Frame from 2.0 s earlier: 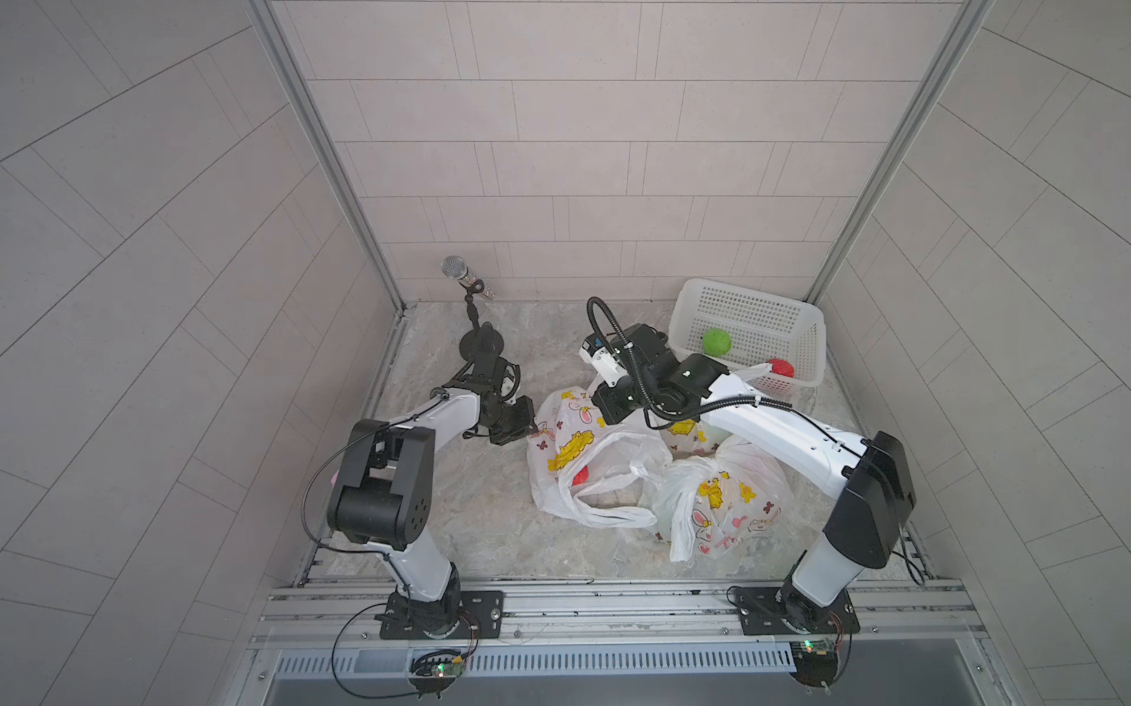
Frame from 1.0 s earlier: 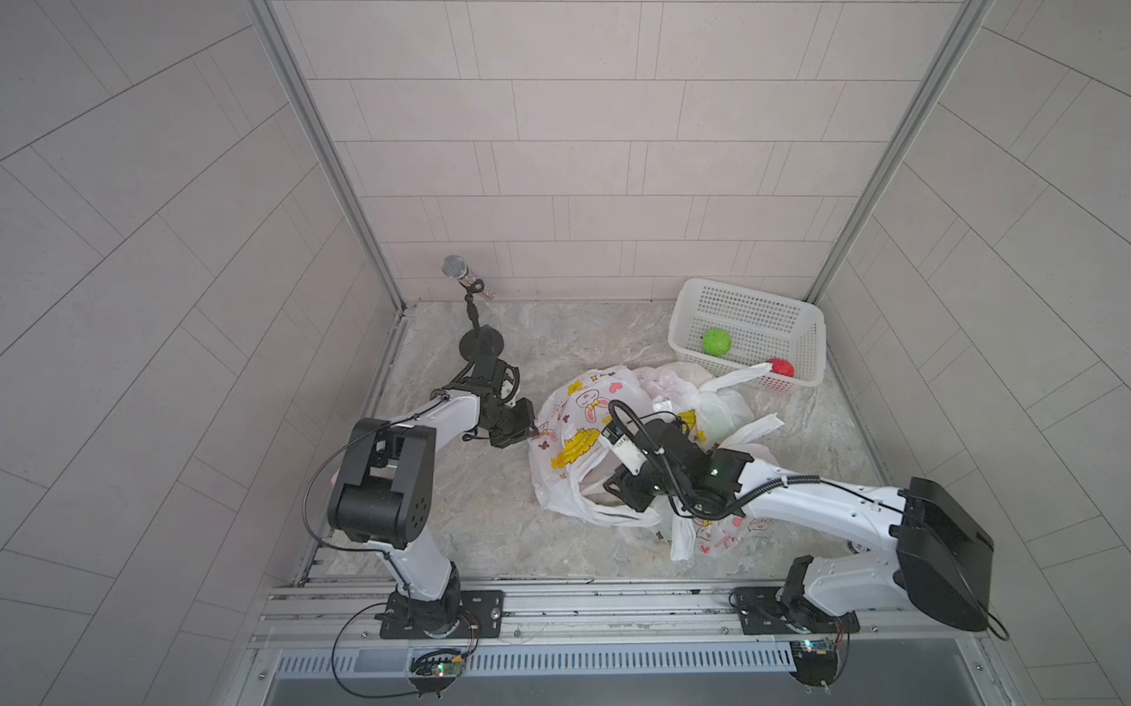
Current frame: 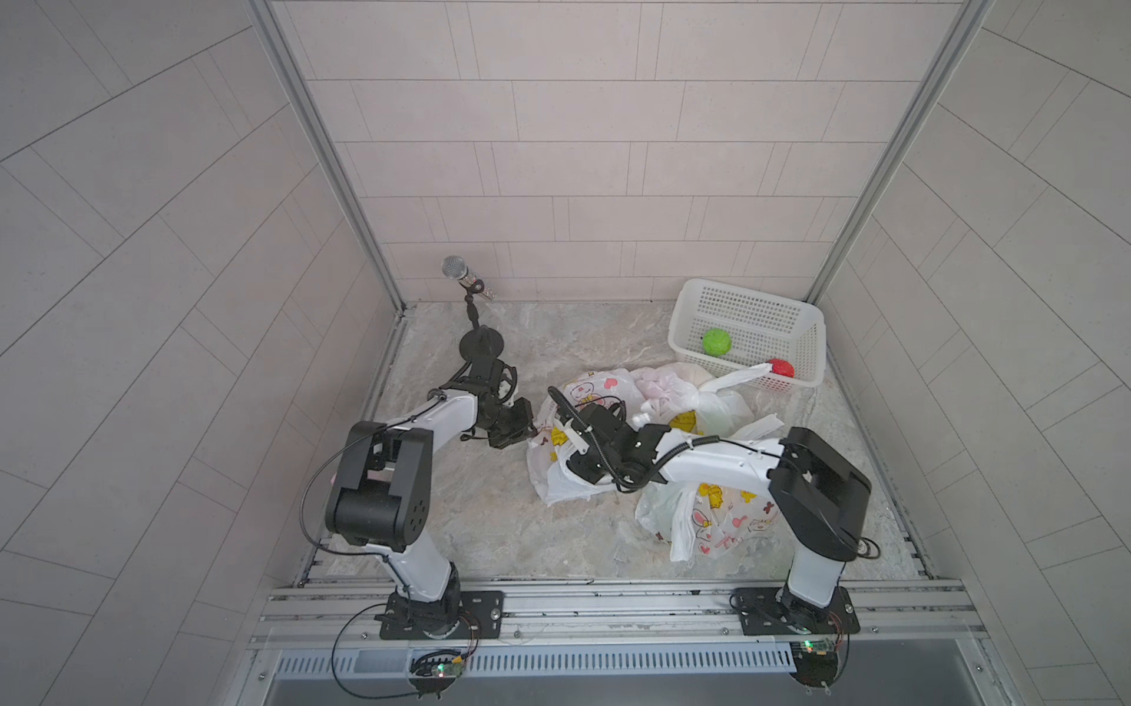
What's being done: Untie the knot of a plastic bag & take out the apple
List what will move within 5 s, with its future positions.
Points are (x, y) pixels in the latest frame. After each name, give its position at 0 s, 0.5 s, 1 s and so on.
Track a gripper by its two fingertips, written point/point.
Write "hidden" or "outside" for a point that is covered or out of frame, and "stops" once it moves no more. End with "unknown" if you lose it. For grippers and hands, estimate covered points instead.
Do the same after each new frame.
white printed plastic bag: (588, 438) (544, 421) (505, 412) (491, 409) (485, 410) (471, 407) (425, 405) (408, 406) stops
white printed plastic bag: (716, 498) (716, 498) (716, 498) (716, 498) (716, 498) (716, 498) (693, 497) (639, 494) (587, 491) (594, 489) (612, 480)
red apple: hidden (663, 360) (716, 334) (732, 344) stops
bumpy green fruit: (716, 341) hidden hidden (714, 336) (712, 325) (712, 316) stops
left gripper: (535, 429)/(534, 434) (485, 414)/(483, 419) (437, 389)/(441, 400) (424, 348)/(444, 366) (505, 364)/(520, 385) (590, 398)/(593, 421) (541, 371)/(550, 397) (555, 404)/(559, 428) (574, 463)/(573, 481) (569, 468)/(567, 473) (547, 454)/(546, 459)
right gripper: (564, 461)/(578, 478) (626, 393)/(641, 408) (705, 331)/(716, 350) (727, 316)/(729, 334) (725, 350)/(724, 373) (721, 421)/(722, 448) (696, 459)/(698, 480) (650, 463)/(654, 477) (611, 463)/(615, 471) (640, 470)/(643, 478) (687, 464)/(689, 473)

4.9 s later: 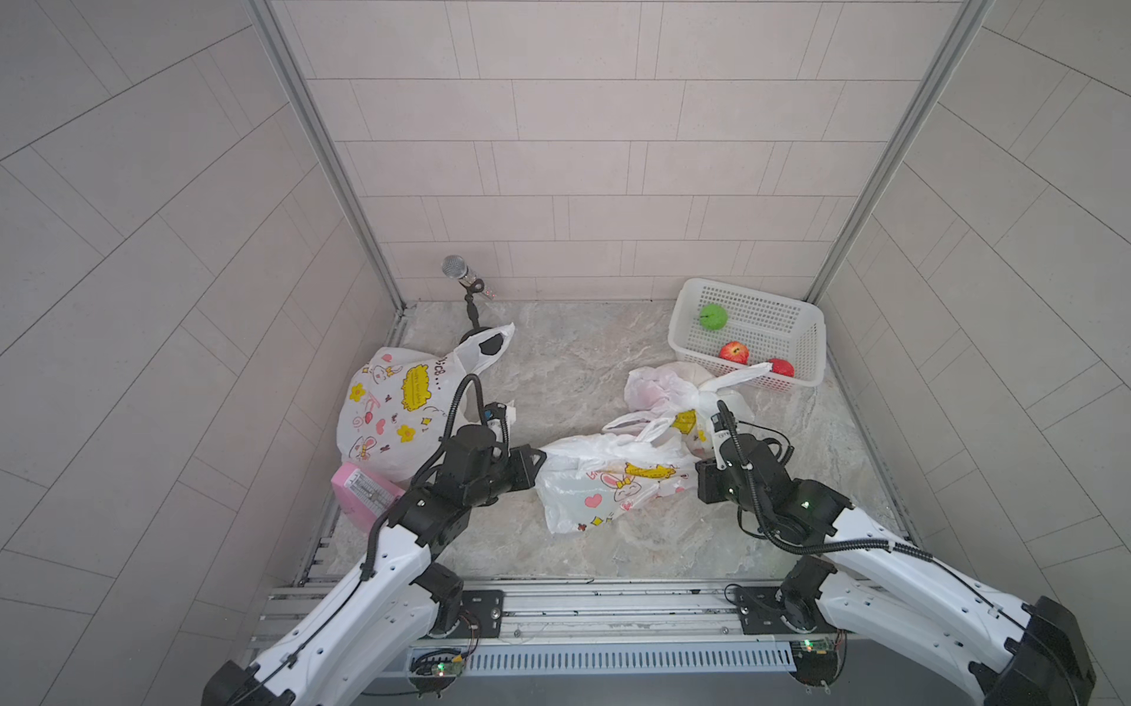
white printed plastic bag: (611, 480) (613, 478) (610, 461) (590, 425) (596, 462) (600, 485) (598, 459) (602, 477) (599, 477) (592, 450) (599, 458)
left gripper: (546, 455)/(544, 461) (553, 448)/(551, 454) (541, 431)/(539, 436) (532, 404)/(530, 409) (533, 417)/(531, 422) (534, 425)/(532, 431) (535, 417)/(533, 422) (532, 432)/(531, 437) (537, 428)/(535, 433) (534, 396)/(532, 401) (532, 422)/(530, 427)
right gripper: (696, 466)/(698, 475) (649, 455)/(654, 464) (663, 420)/(664, 429) (659, 424)/(663, 431) (657, 445)/(662, 452) (650, 456)/(655, 463) (620, 424)/(625, 430) (640, 441)/(643, 447) (635, 438)/(639, 443) (625, 406)/(628, 412) (635, 407)/(639, 413)

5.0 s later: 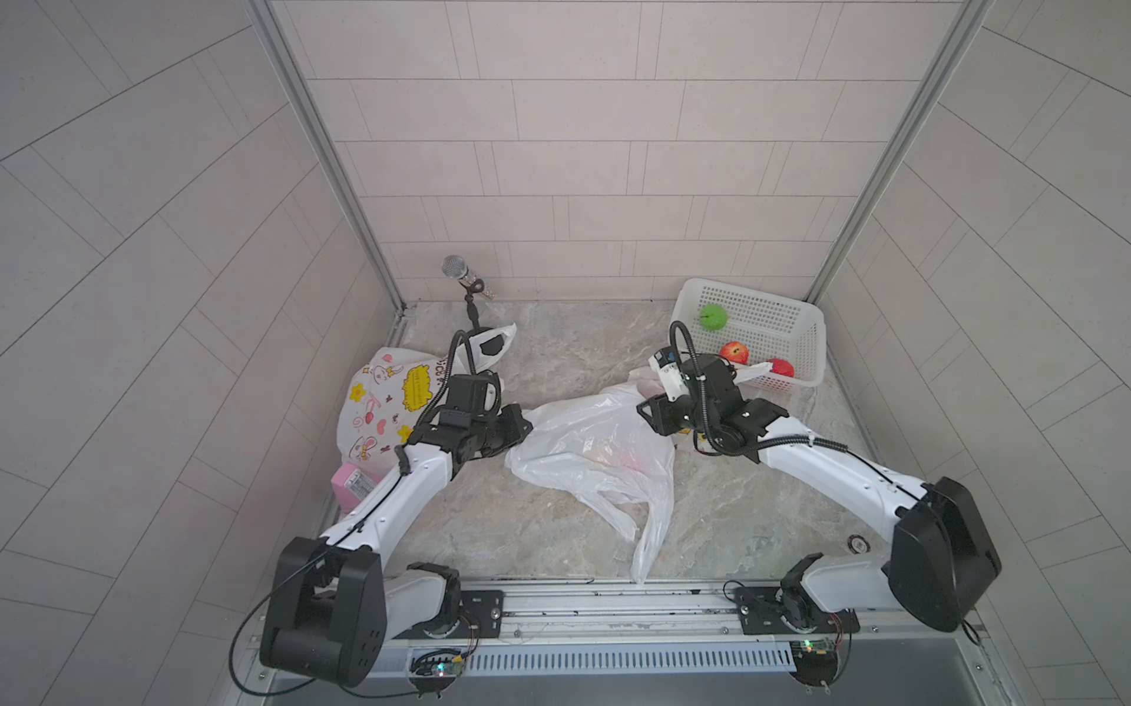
yellow lemon: hidden hidden (611, 475) hidden hidden (585, 489) (588, 484) hidden (604, 468) (660, 408) (735, 327)
right gripper: (636, 408)/(640, 413) (629, 526)/(642, 537) (620, 484)/(631, 503) (587, 466)/(600, 485) (569, 466)/(582, 485) (574, 504)/(592, 511) (595, 488)/(611, 504) (563, 480)/(579, 495) (586, 473)/(605, 486) (648, 405)/(663, 422) (728, 314)/(733, 334)

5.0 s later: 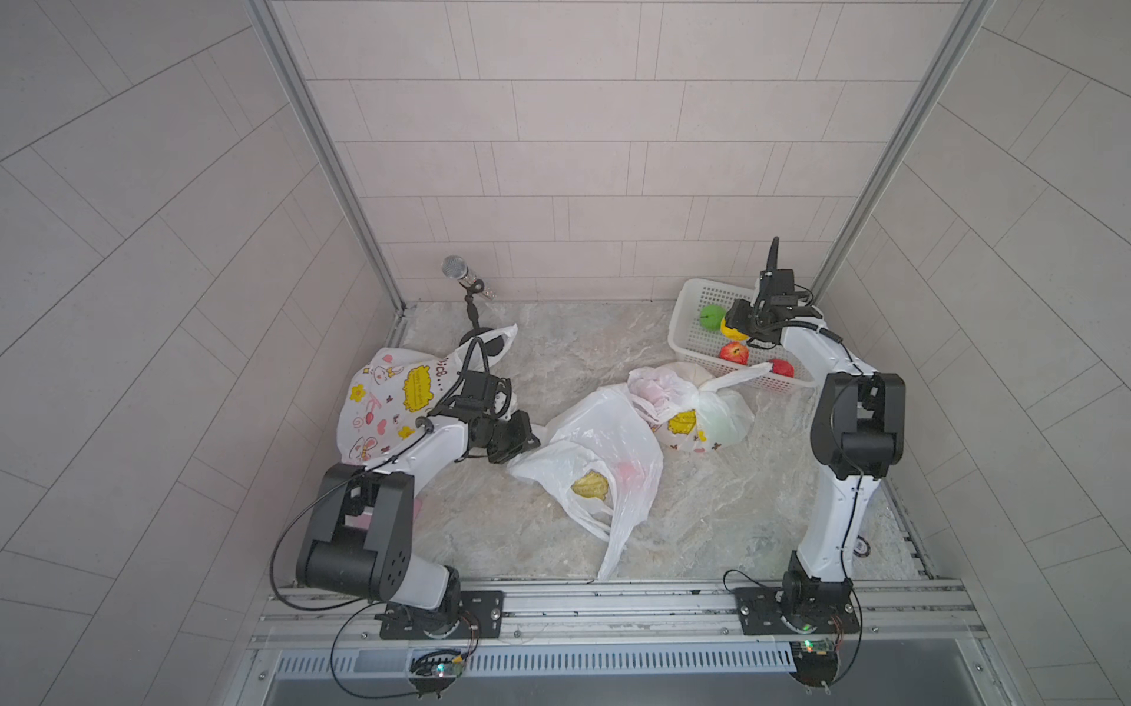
yellow lemon: (735, 327) (729, 334) (722, 334) stops
right gripper: (728, 316)/(735, 335) (683, 326)/(685, 348) (611, 424)/(624, 443) (580, 490)/(596, 507) (553, 471)/(567, 489) (544, 474)/(560, 491) (560, 487)/(578, 502) (563, 492)/(580, 507) (549, 486)/(565, 502) (570, 491)/(588, 507) (587, 491)/(605, 507)

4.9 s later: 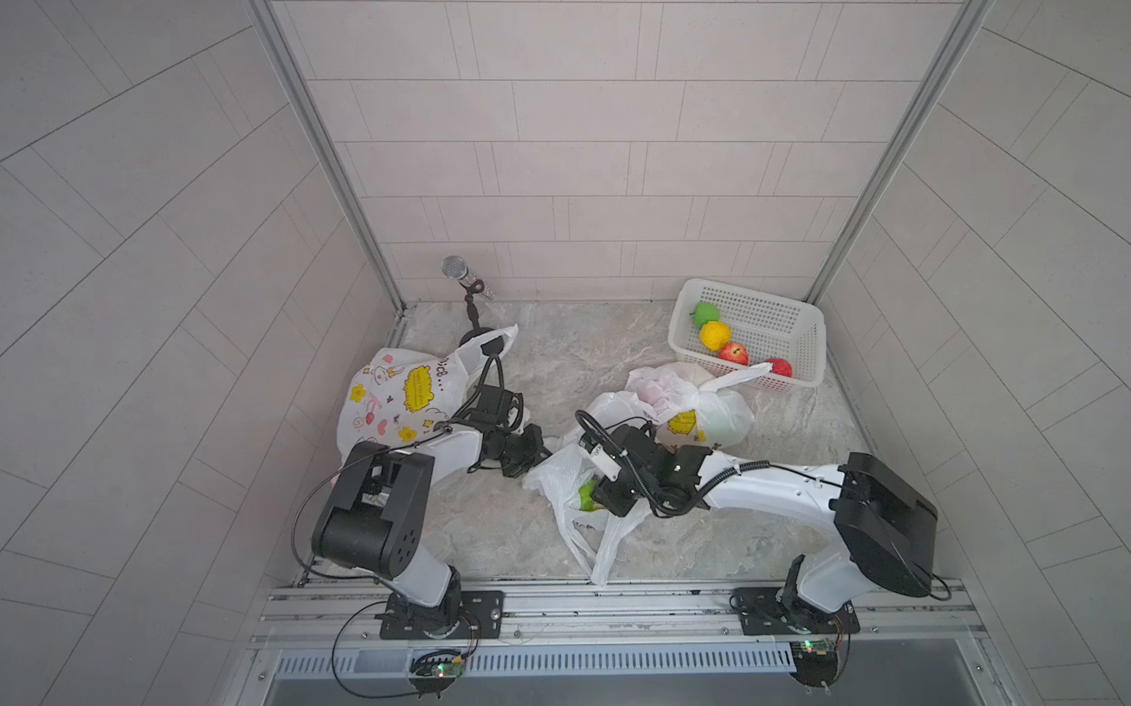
green apple: (592, 494) (588, 492) (586, 492) (588, 495) (622, 442) (717, 352) (760, 333) (767, 343) (760, 340) stops
right gripper: (590, 492)/(608, 508) (577, 489)/(595, 505) (574, 489)/(593, 505) (580, 493)/(600, 508) (618, 447)/(639, 461) (710, 350)/(721, 369) (746, 315)/(745, 337) (667, 391)/(677, 417) (634, 433)/(642, 446) (617, 425)/(622, 431) (616, 458)/(628, 451)

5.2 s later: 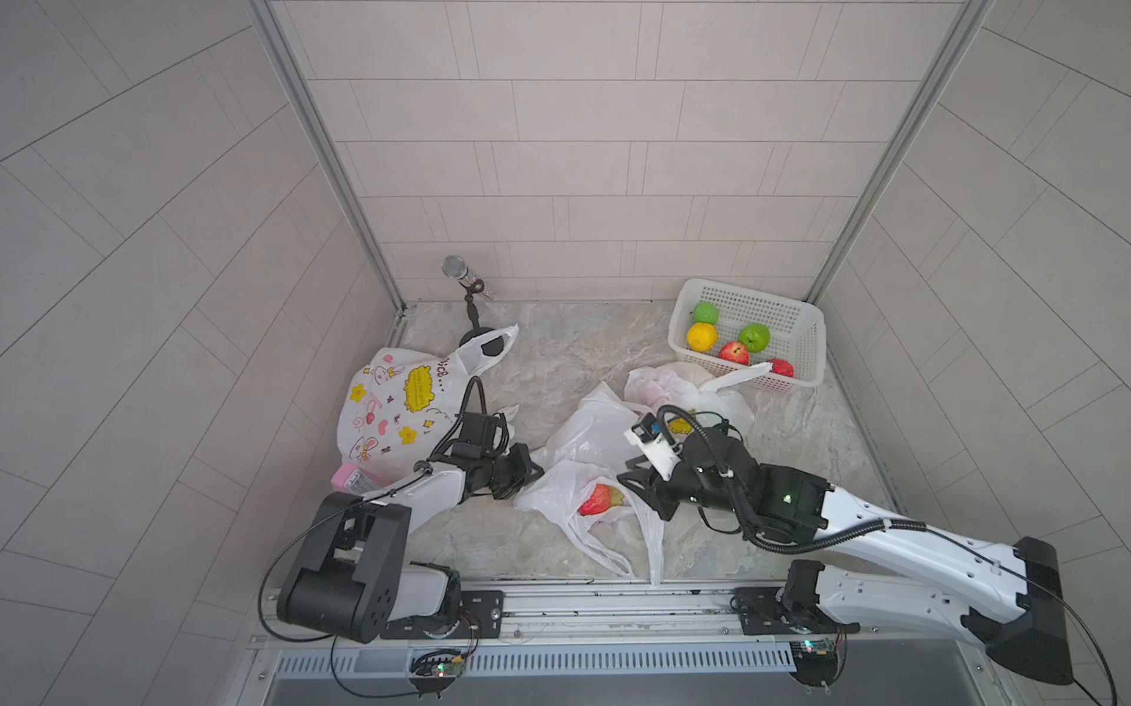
white printed plastic bag: (592, 475) (592, 475) (589, 472) (583, 453) (574, 423) (573, 402) (571, 405) (569, 406) stops
red strawberry-like fruit: (597, 499) (596, 501) hidden hidden (733, 348) (736, 334) (716, 347) stops
tan yellow fruit: (613, 498) hidden hidden hidden (571, 447) (571, 430) (567, 428) (564, 429) (563, 430) (562, 431) hidden
left gripper: (543, 469)/(541, 475) (543, 469)/(541, 475) (543, 466)/(541, 472) (534, 436)/(532, 441) (521, 389)/(519, 394) (531, 354)/(529, 359) (521, 319)/(535, 332) (541, 337)/(554, 355) (570, 367)/(577, 391) (611, 391)/(612, 418) (696, 385)/(693, 409)
right gripper: (617, 477)/(633, 462) (590, 496)/(606, 508) (578, 503)/(595, 519) (625, 451)/(639, 467) (707, 360)/(715, 379) (726, 324)/(731, 342) (728, 311)/(725, 333) (717, 344)/(715, 367) (702, 387)/(704, 411) (695, 422)/(701, 447) (716, 422)/(726, 447)

